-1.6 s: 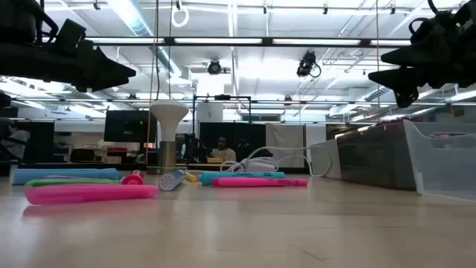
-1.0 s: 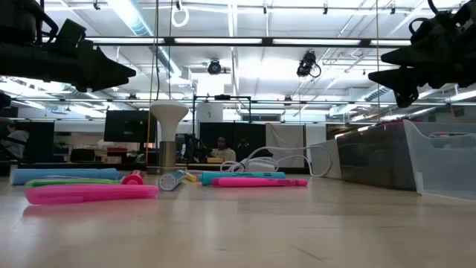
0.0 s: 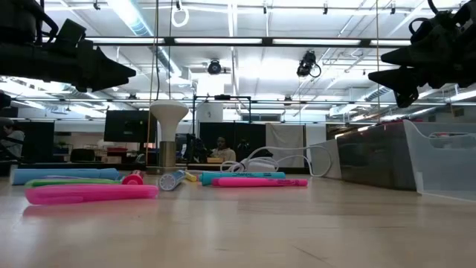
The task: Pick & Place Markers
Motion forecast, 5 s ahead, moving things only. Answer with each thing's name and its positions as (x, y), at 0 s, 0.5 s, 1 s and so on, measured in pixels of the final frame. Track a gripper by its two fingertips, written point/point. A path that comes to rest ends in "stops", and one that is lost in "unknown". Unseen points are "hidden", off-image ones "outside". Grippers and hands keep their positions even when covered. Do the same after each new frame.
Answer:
robot's left gripper: (129, 80)/(136, 74) (129, 80)/(136, 74) (129, 80)/(136, 74) (129, 80)/(136, 73) (126, 81)/(134, 72) (130, 75)/(141, 58) (114, 68)/(133, 48) (78, 60)/(103, 42) (47, 44)/(75, 31) (36, 44)/(64, 37) (48, 61)/(73, 64)

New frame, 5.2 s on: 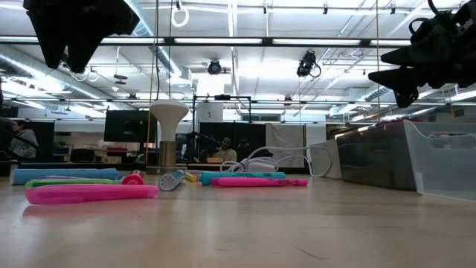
light blue marker: (65, 176) (65, 176) (65, 176) (65, 176) (65, 176) (67, 176) (68, 176) (87, 167) (137, 138) (190, 88) (209, 60)
robot's left gripper: (50, 68)/(73, 74) (37, 126)/(62, 135) (36, 169)/(63, 176) (39, 178)/(62, 184) (41, 180)/(56, 184) (51, 182)/(61, 184) (54, 183)/(60, 183) (73, 179)/(78, 179) (134, 143)/(138, 143) (195, 91)/(197, 91) (240, 40)/(242, 37)

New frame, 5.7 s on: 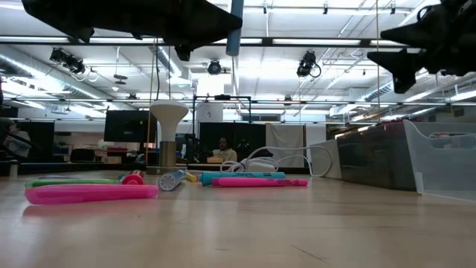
light blue marker: (236, 20) (253, 12) (264, 2) hidden hidden hidden hidden hidden hidden (301, 5) (324, 11)
robot's left gripper: (240, 30)/(242, 25) (254, 29)/(255, 24) outside outside outside outside outside outside outside outside outside
robot's right gripper: (379, 36)/(367, 55) outside/(345, 22) outside outside outside outside outside outside outside outside (328, 19)/(331, 20)

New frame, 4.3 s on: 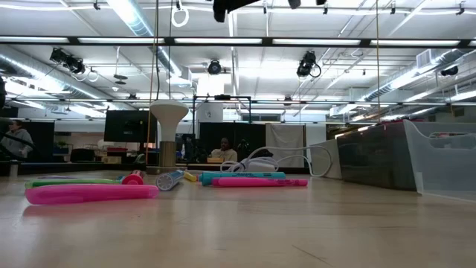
light blue marker: (292, 1) (316, 10) (335, 12) (354, 13) (367, 18) (356, 40) (345, 61) (337, 83) (344, 107) (350, 131) hidden
robot's right gripper: outside (311, 9)/(312, 11) (348, 24)/(351, 25) (355, 18)/(358, 19) (365, 18)/(368, 18) (358, 27)/(362, 26) (332, 55)/(334, 53) (323, 87)/(324, 84) (328, 111)/(331, 110) (339, 132)/(342, 131) (348, 153)/(351, 153)

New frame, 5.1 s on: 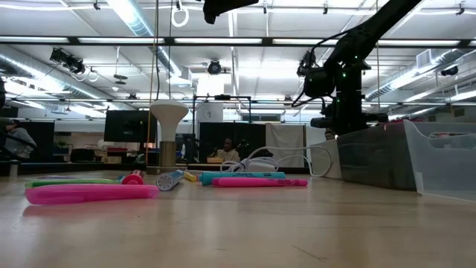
robot's left gripper: outside outside outside (258, 2)/outside (257, 7)/outside (258, 4)/outside (243, 22)/(245, 2) (194, 68)/(199, 48) (167, 87)/(183, 67) (145, 117)/(176, 104) (156, 161)/(192, 150)
robot's right gripper: (348, 154)/(351, 154) (337, 155)/(353, 154) (331, 154)/(350, 153) (313, 130)/(329, 132) (295, 86)/(306, 91) (287, 54)/(290, 70) (296, 10)/(290, 34) outside/(293, 24) outside/(293, 23) (301, 1)/(292, 26) (303, 9)/(294, 33)

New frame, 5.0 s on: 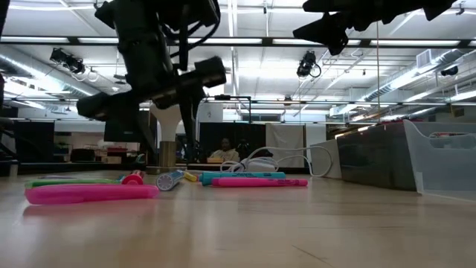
light blue marker: (170, 179) (170, 179) (170, 179) (161, 179) (171, 170) (185, 146) (204, 94) (213, 21) (216, 14) (219, 7) (221, 2)
pinkish red marker: (134, 179) (132, 179) (131, 179) (129, 179) (121, 179) (129, 179) stops
robot's left gripper: (156, 161)/(192, 150) (151, 188)/(188, 179) (148, 193)/(178, 187) (152, 193)/(164, 190) (165, 175)/(173, 174) (178, 151)/(183, 150) (203, 100)/(205, 99) (212, 26)/(212, 22) outside outside outside
robot's right gripper: (303, 9)/(294, 33) (304, 7)/(295, 33) (304, 9)/(295, 34) (308, 18)/(298, 41) (309, 16)/(299, 39) (303, 12)/(295, 35) (299, 2)/(292, 27) outside/(287, 4) outside outside outside

